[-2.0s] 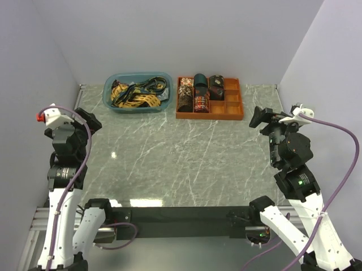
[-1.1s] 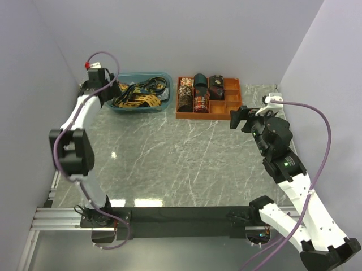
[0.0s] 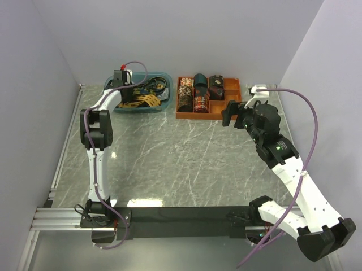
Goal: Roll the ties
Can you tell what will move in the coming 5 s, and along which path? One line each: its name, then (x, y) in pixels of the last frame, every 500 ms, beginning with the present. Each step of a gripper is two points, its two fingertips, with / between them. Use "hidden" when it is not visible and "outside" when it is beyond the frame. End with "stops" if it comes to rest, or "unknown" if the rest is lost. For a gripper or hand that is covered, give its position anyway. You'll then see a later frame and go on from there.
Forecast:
dark blue floral tie: (141, 89) (143, 88) (141, 84) (97, 80) (73, 107) (118, 133) (156, 140) (165, 142) stops
robot's left gripper: (117, 97)/(124, 99) (120, 95)/(120, 95) (106, 73)/(106, 73) (45, 41)/(45, 41) (22, 28)/(22, 28) (143, 91)/(143, 91) (195, 117)/(209, 124) (158, 116)/(175, 114) (119, 131)/(133, 123) (115, 133)/(129, 125) (113, 132)/(126, 124)
robot's right gripper: (223, 111)/(243, 110) (221, 111)/(240, 110) (221, 111)/(241, 110) (219, 115)/(238, 113) (218, 116)/(236, 113) (223, 116)/(242, 115) (234, 122)/(254, 125) (228, 135)/(244, 140) (230, 137)/(240, 144) (233, 141)/(239, 146) (238, 145)/(241, 147)

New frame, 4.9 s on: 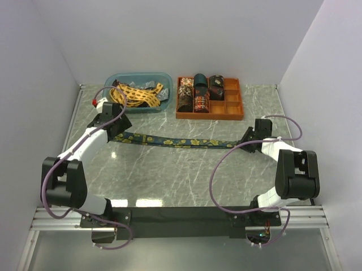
dark blue floral tie: (167, 142) (169, 142) (169, 142) (169, 142) (169, 142) (169, 142) (169, 142) (168, 142) (160, 142) (153, 143) (153, 143)
robot's left gripper: (113, 133)/(127, 125) (107, 131)/(117, 123) (109, 130)/(115, 126) (111, 130)/(111, 130) (107, 133)/(107, 133) (102, 140)/(112, 132) (116, 130)/(128, 124) (127, 137)/(134, 135) (111, 141)/(118, 138) (121, 130)/(136, 126) (158, 134)/(169, 133)
robot's right gripper: (238, 144)/(241, 146) (239, 146)/(241, 148) (239, 146)/(241, 148) (239, 146)/(241, 148) (239, 146)/(241, 148) (239, 145)/(244, 148) (239, 145)/(244, 148) (240, 144)/(245, 147) (237, 144)/(243, 147) (224, 136)/(229, 138) (221, 142)/(223, 142)

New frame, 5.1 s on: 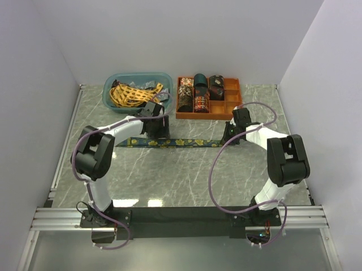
robot's left gripper: (158, 138)/(170, 137) (157, 137)/(171, 136) (175, 122)/(184, 122) (197, 135)/(202, 135) (207, 140)/(209, 140) (205, 143)/(205, 143) stops
robot's right gripper: (221, 143)/(223, 143) (222, 140)/(227, 141) (224, 141)/(229, 142) (223, 143)/(226, 144) (224, 144)/(225, 144) (224, 144)/(225, 144) (225, 142)/(225, 142) (219, 141)/(219, 141) (205, 137)/(205, 137) (203, 138)/(205, 138) (209, 136)/(221, 139)

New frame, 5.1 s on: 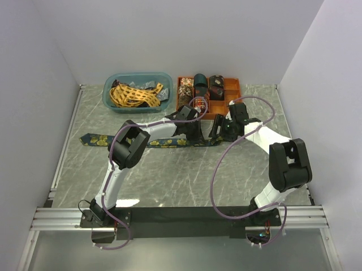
robot's left gripper: (205, 143)/(205, 143) (205, 143)/(205, 143) (204, 143)/(204, 143) (204, 142)/(204, 142) (193, 141)/(197, 140) (170, 138)/(173, 137) (162, 137)/(163, 136) (163, 140)/(163, 140) stops
robot's right gripper: (209, 136)/(222, 140) (214, 138)/(225, 141) (215, 142)/(220, 143) (218, 143)/(218, 143) (223, 141)/(223, 141) (222, 138)/(222, 138) (219, 139)/(219, 139) (218, 141)/(220, 140) (216, 141)/(219, 139) (213, 141)/(218, 138) (208, 140)/(213, 137)

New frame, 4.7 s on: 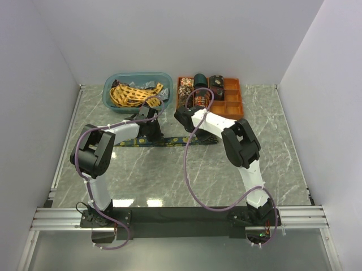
robot's left gripper: (165, 141)/(165, 141) (165, 141)/(165, 141) (165, 141)/(165, 141) (169, 140)/(169, 140) (173, 135)/(174, 135) (186, 127)/(186, 127) (190, 129)/(191, 129) (180, 135)/(180, 135) (174, 136)/(175, 136) stops
robot's right gripper: (211, 140)/(216, 137) (207, 141)/(213, 139) (205, 141)/(213, 139) (201, 139)/(210, 138) (203, 139)/(210, 139) (210, 128)/(217, 129) (231, 132)/(239, 135) (227, 137)/(236, 141) (223, 138)/(231, 141) (221, 139)/(228, 141) (221, 139)/(227, 141)

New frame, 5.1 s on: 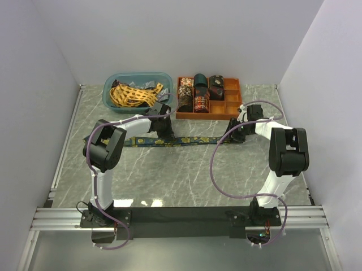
robot's left gripper: (174, 139)/(175, 139) (175, 139)/(175, 138) (175, 139)/(176, 138) (165, 140)/(170, 138) (164, 142)/(167, 141) (165, 142)/(167, 141) (165, 142)/(167, 141) (165, 142)/(167, 141) (163, 142)/(166, 141) stops
robot's right gripper: (221, 140)/(227, 142) (224, 140)/(225, 140) (228, 131)/(228, 131) (228, 135)/(228, 134) (218, 133)/(218, 133) (210, 139)/(211, 139) (208, 140)/(212, 138) (206, 139)/(211, 138) (206, 138)/(212, 138) (204, 136)/(212, 137) (208, 134)/(210, 135)

